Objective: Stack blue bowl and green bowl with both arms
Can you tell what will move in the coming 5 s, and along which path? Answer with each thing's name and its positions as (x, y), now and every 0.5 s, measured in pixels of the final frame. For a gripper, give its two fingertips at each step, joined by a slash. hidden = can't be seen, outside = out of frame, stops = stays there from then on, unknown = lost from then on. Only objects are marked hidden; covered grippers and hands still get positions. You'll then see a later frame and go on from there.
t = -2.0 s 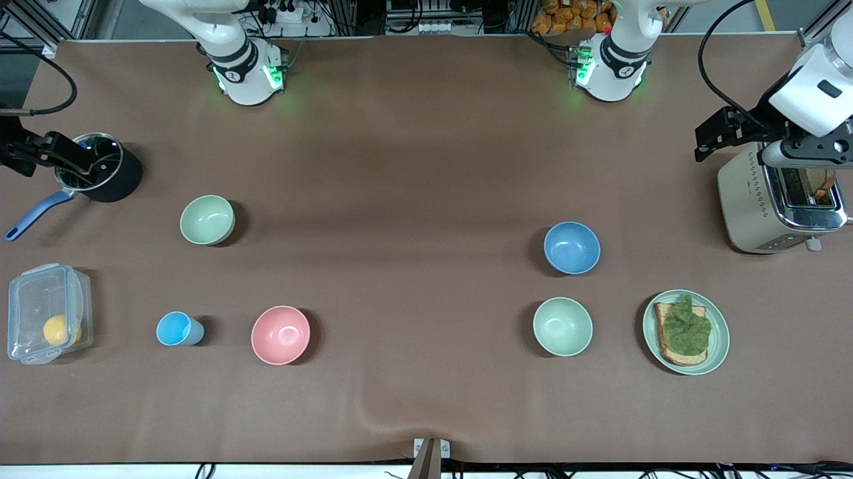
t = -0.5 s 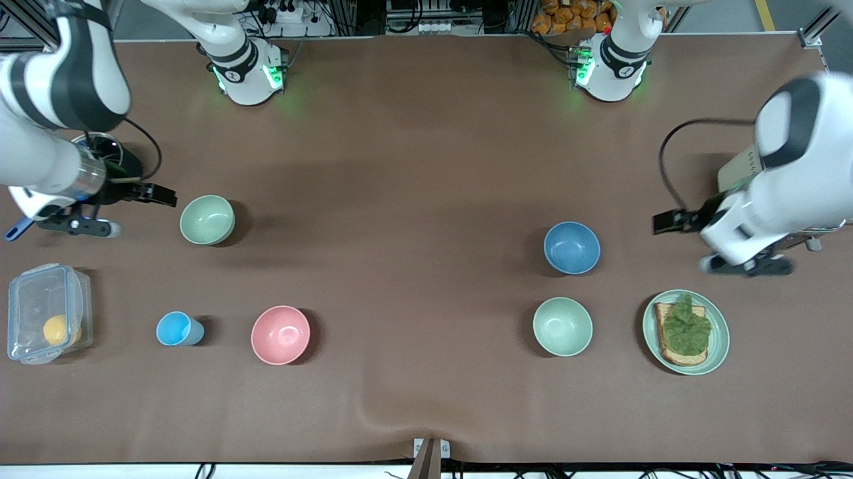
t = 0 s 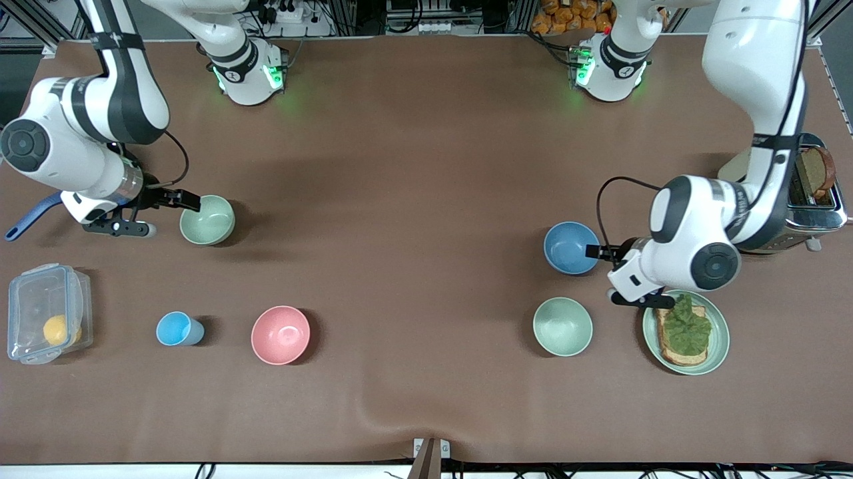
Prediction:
green bowl: (207, 220) (207, 220) (207, 220) (206, 218) (206, 217) (208, 216) (251, 217) (321, 216) (371, 216) (398, 220) (403, 220)
blue bowl: (572, 247) (572, 247) (572, 247) (571, 247) (570, 247) (565, 249) (556, 249) (542, 242) stops
robot's left gripper: (592, 252)/(630, 255) (582, 254)/(617, 257) (580, 251)/(615, 253) (577, 250)/(611, 252) (584, 250)/(602, 250) (588, 248)/(589, 248) (579, 247)/(581, 247) (565, 240)/(566, 240) stops
robot's right gripper: (159, 205)/(197, 208) (166, 209)/(201, 212) (167, 218)/(200, 219) (177, 223)/(197, 225) (187, 222)/(189, 223) (186, 214)/(188, 214) (230, 211)/(232, 212) (302, 205)/(303, 206) (363, 203)/(364, 204) (382, 206)/(384, 207) (387, 206)/(392, 211)

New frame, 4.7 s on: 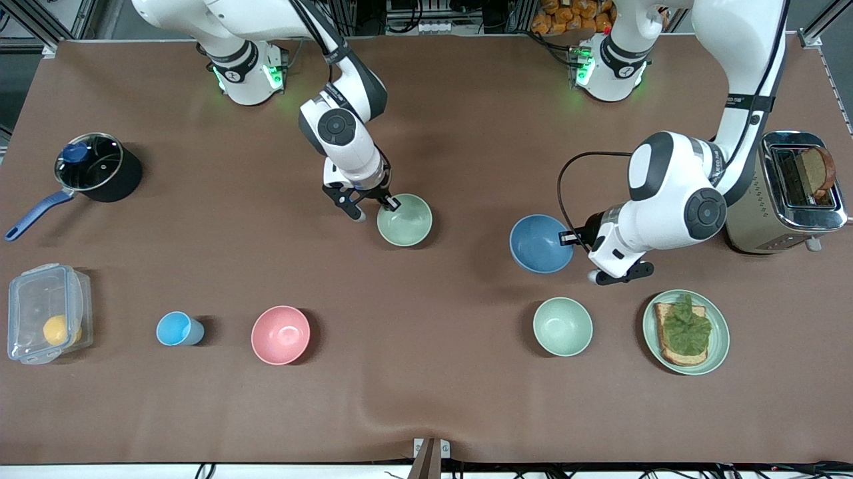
blue bowl: (541, 243) (537, 242) (516, 234) (476, 224) (443, 222) (416, 221) (406, 220) stops
robot's left gripper: (563, 240)/(565, 240) (561, 239)/(563, 239) (537, 230)/(539, 230) (497, 216)/(499, 216) (455, 214)/(456, 213) (436, 212)/(437, 212) (429, 210)/(430, 210) (415, 211)/(431, 205) (446, 235)/(482, 222) (544, 262)/(583, 243) (647, 240)/(695, 228)
robot's right gripper: (388, 206)/(389, 207) (382, 204)/(395, 216) (359, 203)/(379, 230) (342, 214)/(355, 246) (357, 216)/(367, 247) (362, 216)/(371, 248) (365, 215)/(374, 247) (366, 215)/(374, 247) (357, 210)/(367, 243) (313, 202)/(326, 235) (276, 200)/(294, 231)

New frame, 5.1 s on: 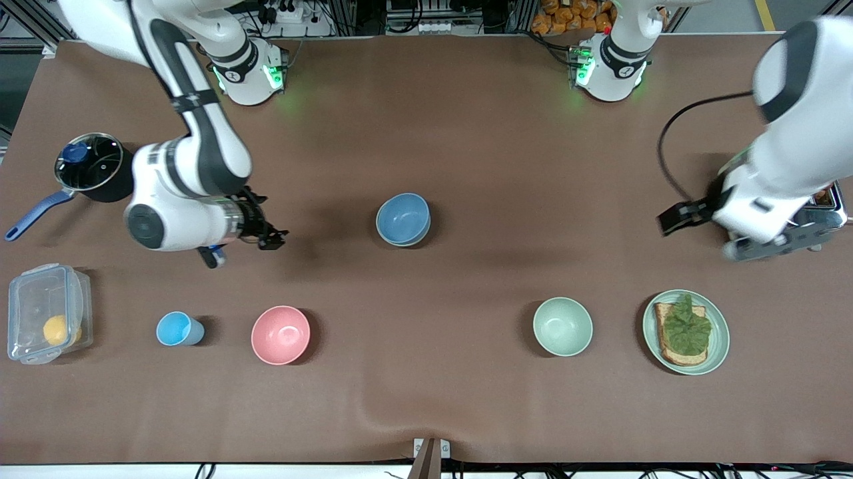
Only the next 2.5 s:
robot's left gripper: (668, 230)/(717, 220) (704, 187)/(760, 183) (710, 175)/(767, 177) (729, 164)/(787, 165) (736, 158)/(794, 160) (736, 160)/(794, 161)
robot's right gripper: (264, 201)/(284, 232) (188, 204)/(221, 224) (130, 202)/(168, 214) (89, 192)/(132, 201) (44, 176)/(95, 181) (49, 179)/(99, 184)

